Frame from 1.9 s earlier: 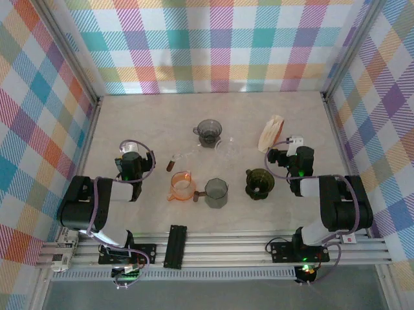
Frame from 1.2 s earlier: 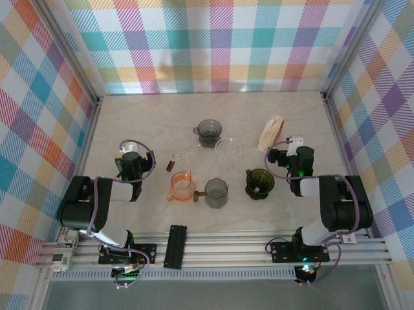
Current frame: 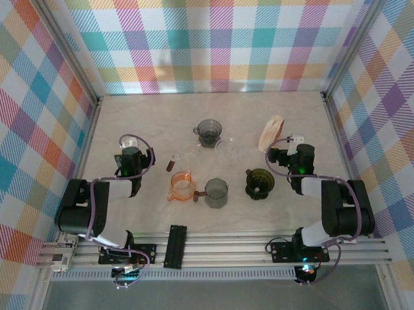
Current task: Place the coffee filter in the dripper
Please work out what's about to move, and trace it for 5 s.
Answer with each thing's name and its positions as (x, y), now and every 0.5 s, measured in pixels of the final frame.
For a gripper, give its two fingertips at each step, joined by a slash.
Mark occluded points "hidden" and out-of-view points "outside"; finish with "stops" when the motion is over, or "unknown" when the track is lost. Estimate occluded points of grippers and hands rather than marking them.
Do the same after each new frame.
dark green coffee dripper: (259, 183) (259, 183) (259, 183) (259, 183) (259, 183) (259, 183) (259, 183) (258, 181) (252, 175) (231, 175) (216, 180)
orange glass pitcher: (182, 187) (182, 187) (182, 187) (182, 187) (182, 187) (177, 186) (173, 186) stops
robot's left gripper: (125, 154)/(147, 150) (111, 142)/(131, 129) (130, 146)/(145, 130) (149, 178)/(166, 166) (159, 184)/(175, 177) (152, 185)/(167, 181) (144, 182)/(163, 176) (151, 174)/(172, 167) (147, 171)/(169, 164) (143, 169)/(165, 162) (141, 169)/(163, 161)
robot's right gripper: (273, 147)/(294, 147) (284, 137)/(305, 145) (268, 142)/(286, 153) (262, 165)/(280, 172) (261, 176)/(280, 182) (263, 177)/(283, 183) (266, 177)/(283, 182) (269, 180)/(272, 181) (266, 176)/(267, 176) (239, 167)/(240, 167) (226, 174)/(227, 174)

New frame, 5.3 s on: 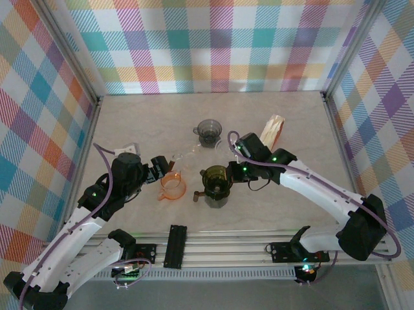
orange pack of coffee filters: (271, 134) (271, 134) (271, 134) hidden (271, 134) (270, 133) (269, 132) (266, 132) (263, 133) stops
robot's left gripper: (140, 169)/(163, 161) (140, 169)/(163, 161) (142, 171)/(164, 163) (144, 175)/(165, 166) (145, 176)/(166, 167) (146, 177)/(167, 168) (148, 173)/(169, 165) (148, 173)/(170, 164) (149, 173)/(171, 164) stops
robot's right gripper: (227, 176)/(228, 176) (225, 176)/(228, 176) (220, 174)/(236, 174) (255, 135)/(271, 140) (262, 125)/(282, 134) (262, 126)/(281, 135) (266, 126)/(279, 130) (260, 126)/(272, 126) (255, 131)/(271, 130) (252, 117)/(266, 117) (255, 128)/(261, 128)

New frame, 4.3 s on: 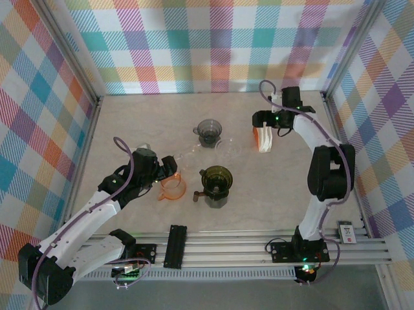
white paper coffee filter: (263, 134) (263, 134) (263, 134) (262, 134) (262, 134) (262, 134) (247, 143) (236, 165) (224, 176) (221, 176) (219, 176)
robot's left gripper: (150, 172)/(171, 163) (150, 170)/(172, 162) (150, 171)/(172, 162) (150, 171)/(171, 162) (150, 171)/(172, 162) (152, 171)/(173, 163) (159, 173)/(179, 164) (162, 173)/(182, 166) stops
robot's right gripper: (255, 122)/(272, 121) (253, 125)/(260, 126) (256, 129)/(261, 129) (258, 129)/(259, 129) (258, 127)/(259, 127) (260, 126)/(260, 126) (249, 141)/(250, 141) (240, 161)/(241, 161) (224, 171)/(225, 170) (213, 172)/(213, 171) (209, 175)/(213, 173)

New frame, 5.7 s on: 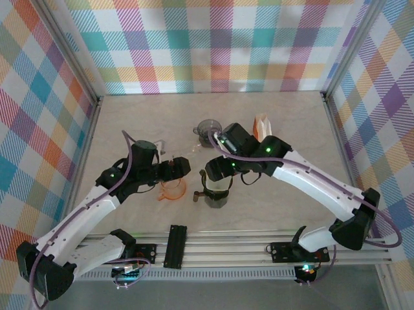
robot's left gripper: (170, 172)/(189, 167) (185, 172)/(201, 171) (192, 174)/(207, 174) (194, 173)/(209, 173) (197, 174)/(205, 174) (197, 173)/(205, 174) (197, 174)/(206, 174) (197, 172)/(208, 173) (198, 175)/(208, 175) stops
robot's right gripper: (211, 171)/(228, 163) (229, 169)/(239, 166) (230, 172)/(231, 172) (228, 174)/(229, 174) (225, 175)/(231, 173) (218, 178)/(235, 172) (218, 181)/(235, 175) (217, 182)/(234, 176) (217, 182)/(233, 176) (217, 179)/(235, 174) (219, 183)/(236, 177)

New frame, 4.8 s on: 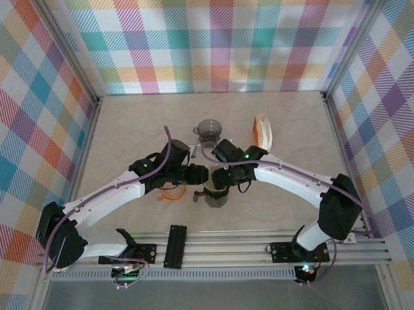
robot's left gripper: (198, 176)/(207, 176) (198, 177)/(207, 177) (198, 177)/(207, 177) (198, 177)/(207, 177) (196, 177)/(208, 176) (189, 169)/(202, 168) (158, 178)/(170, 172) (156, 178)/(164, 173) (156, 178)/(163, 175) (154, 182)/(162, 178) (156, 185)/(159, 183)
robot's right gripper: (219, 182)/(236, 176) (219, 183)/(236, 177) (219, 182)/(237, 177) (219, 180)/(237, 175) (226, 169)/(246, 164) (232, 168)/(252, 164) (239, 173)/(259, 170) (243, 179)/(263, 176) (251, 180)/(272, 180) (255, 182)/(275, 183) (254, 185)/(274, 189)

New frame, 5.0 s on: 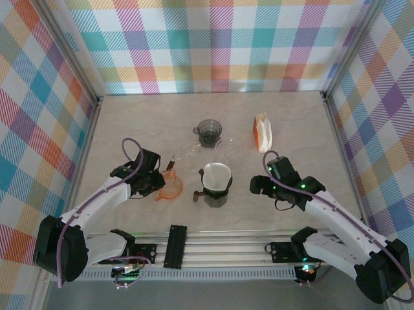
dark green coffee dripper: (216, 181) (216, 181) (216, 181) (212, 180) (198, 176) (186, 172) (183, 172) (176, 170) (166, 161) (162, 157) (160, 155)
orange glass pitcher: (169, 185) (169, 186) (166, 174) (161, 164) (150, 155) (143, 141) (145, 134) (143, 127) (140, 117) (146, 117) (168, 126)
grey glass carafe with wooden handle: (215, 193) (215, 193) (215, 193) (211, 192) (198, 188) (187, 185) (185, 185) (179, 183) (169, 174) (167, 170) (165, 169)
white paper coffee filter: (216, 177) (216, 177) (216, 177) (212, 175) (198, 170) (185, 167) (182, 167) (175, 165) (165, 156) (161, 152) (158, 149)
robot's left gripper: (156, 185)/(159, 183) (155, 187)/(156, 187) (152, 175)/(153, 174) (147, 165)/(147, 165) (134, 160)/(134, 160) (128, 142)/(128, 142) (130, 139)/(130, 139) (128, 133)/(128, 133) (125, 124)/(126, 123) (128, 122)/(128, 122) (152, 128)/(152, 128)
robot's right gripper: (254, 185)/(274, 188) (248, 191)/(261, 194) (238, 196)/(250, 198) (229, 201)/(240, 202) (213, 192)/(223, 193) (200, 187)/(210, 188) (194, 201)/(206, 197) (183, 194)/(194, 189) (174, 185)/(185, 181) (168, 179)/(179, 175) (194, 193)/(206, 189)

